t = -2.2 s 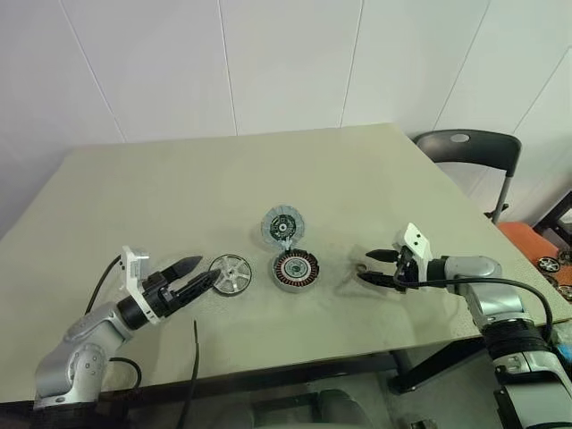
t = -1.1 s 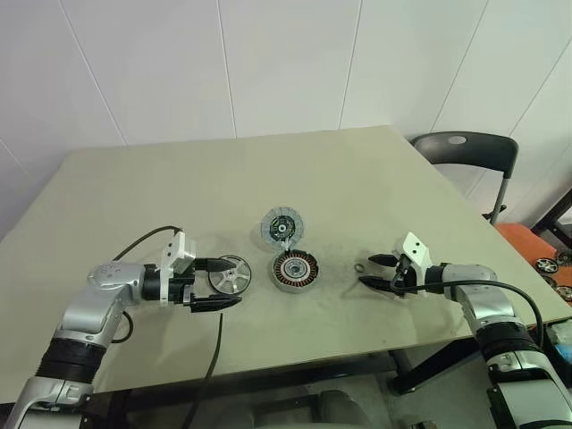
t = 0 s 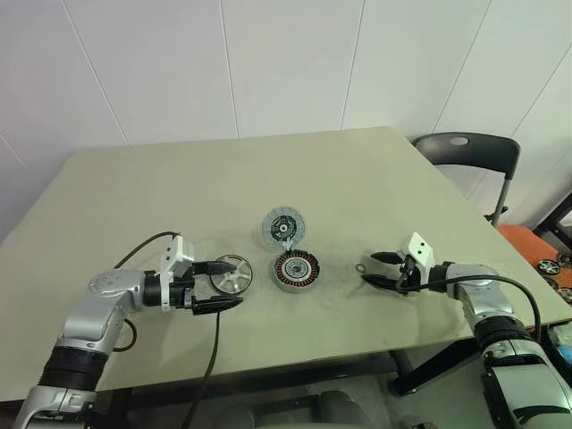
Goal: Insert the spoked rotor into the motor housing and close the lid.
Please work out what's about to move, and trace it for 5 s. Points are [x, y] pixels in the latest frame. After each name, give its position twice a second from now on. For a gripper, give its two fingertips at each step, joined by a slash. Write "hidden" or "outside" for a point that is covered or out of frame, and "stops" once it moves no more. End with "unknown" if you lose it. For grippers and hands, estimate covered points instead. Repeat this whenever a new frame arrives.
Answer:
small metal ring: [359, 267] [359, 267] [359, 267] [349, 254] [336, 236] hidden hidden [345, 240] stops
motor housing with copper coils: [295, 271] [295, 271] [295, 271] [293, 272] [288, 274] [287, 274] stops
right gripper: [370, 256]/[361, 276] [368, 252]/[359, 273] [362, 259]/[354, 280] [340, 254]/[332, 274] [315, 240]/[306, 256] [320, 233]/[311, 250] [332, 231]/[322, 248] [345, 229]/[333, 246] [341, 235]/[332, 246] [336, 239]/[332, 245] [337, 239]/[333, 245]

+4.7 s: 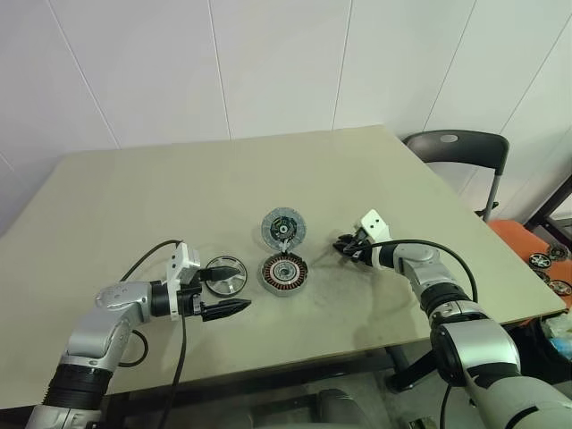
small metal ring: [341, 242] [341, 242] [321, 226] [310, 238] [295, 254] [281, 265] [282, 267] stops
right gripper: [337, 239]/[333, 245] [338, 239]/[333, 245] [318, 221]/[315, 230] [307, 233]/[304, 242] [293, 248]/[290, 258] [276, 258]/[275, 268] [279, 260]/[278, 271] [278, 259]/[278, 273] [277, 258]/[277, 275] [279, 250]/[278, 270] [286, 235]/[281, 252]

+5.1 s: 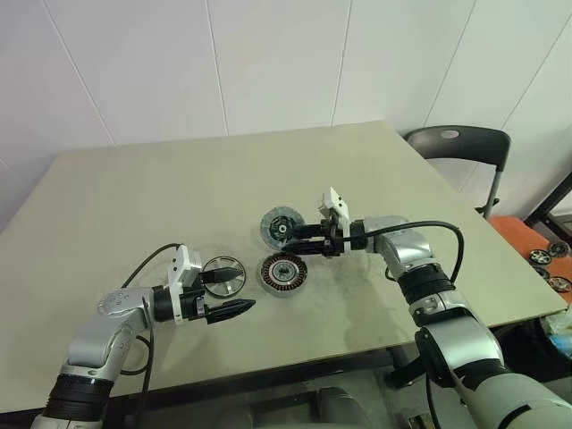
right gripper: [287, 232]/[282, 248] [283, 262]/[282, 267] [280, 265]/[278, 269] [273, 265]/[272, 271] [269, 259]/[268, 264] [273, 262]/[272, 267] [277, 261]/[277, 265] [277, 261]/[276, 265] [276, 263]/[275, 267] [276, 262]/[275, 266] [278, 250]/[277, 255]

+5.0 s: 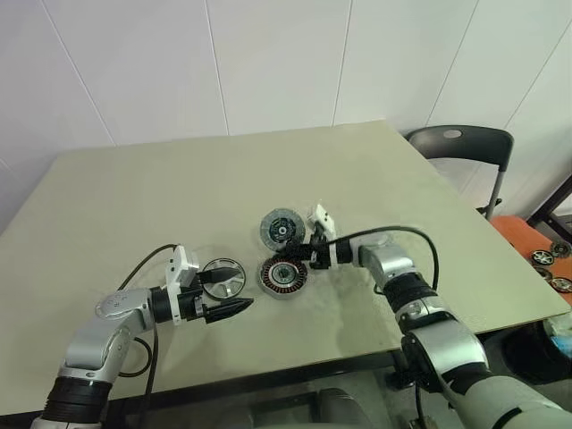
right gripper: [278, 250]/[277, 255] [279, 261]/[279, 266] [279, 265]/[278, 269] [278, 263]/[277, 267] [278, 254]/[277, 259] [278, 246]/[277, 250] [278, 262]/[277, 266] [273, 265]/[273, 270] [271, 265]/[270, 270] [267, 258]/[266, 262] [267, 252]/[267, 256]

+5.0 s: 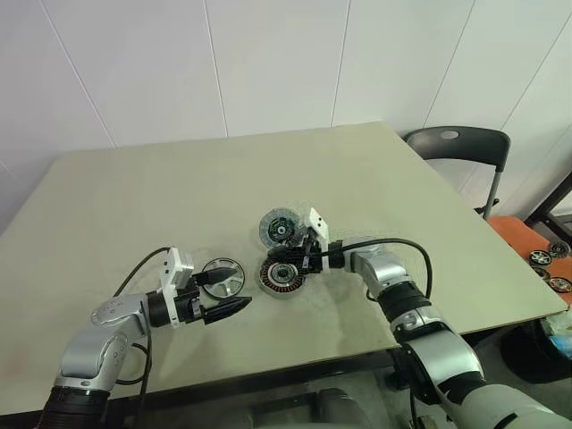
spoked rotor: [224, 277] [224, 277] [224, 277] [224, 277] [224, 277] [224, 277] [224, 277] [224, 277] [238, 296] stops
left gripper: [237, 270]/[252, 298] [223, 284]/[241, 313] [205, 289]/[225, 313] [193, 291]/[214, 311] [181, 299]/[198, 322] [173, 307]/[187, 330] [170, 301]/[178, 312] [166, 300]/[173, 305] [253, 247]/[262, 247] [227, 239]/[243, 241] [214, 288]/[223, 287]
right gripper: [267, 252]/[267, 256] [278, 250]/[277, 254] [287, 249]/[286, 252] [293, 243]/[292, 246] [303, 253]/[302, 256] [309, 265]/[308, 268] [302, 256]/[302, 260] [304, 253]/[304, 256] [328, 267]/[328, 271] [326, 249]/[326, 253] [324, 250]/[324, 254]

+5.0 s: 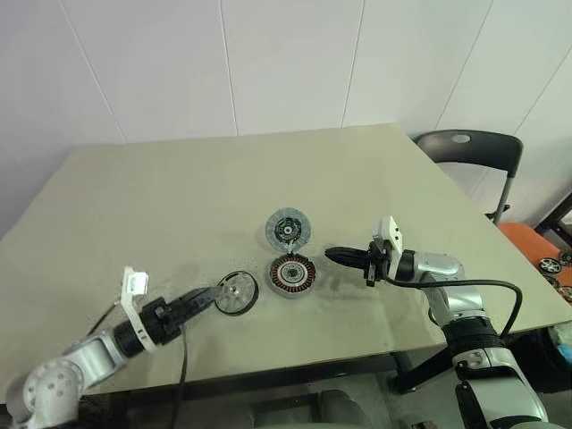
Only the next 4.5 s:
spoked rotor: [236, 293] [237, 295] [238, 294] [240, 293] [240, 290] [240, 289] [240, 289] [242, 292] [260, 280] [286, 265]
left gripper: [214, 288]/[223, 287] [210, 301]/[214, 300] [221, 306]/[224, 305] [234, 306]/[239, 305] [239, 304]/[244, 305] [240, 296]/[246, 296] [236, 289]/[241, 289] [237, 296]/[242, 298] [253, 289]/[258, 291] [276, 276]/[282, 280]

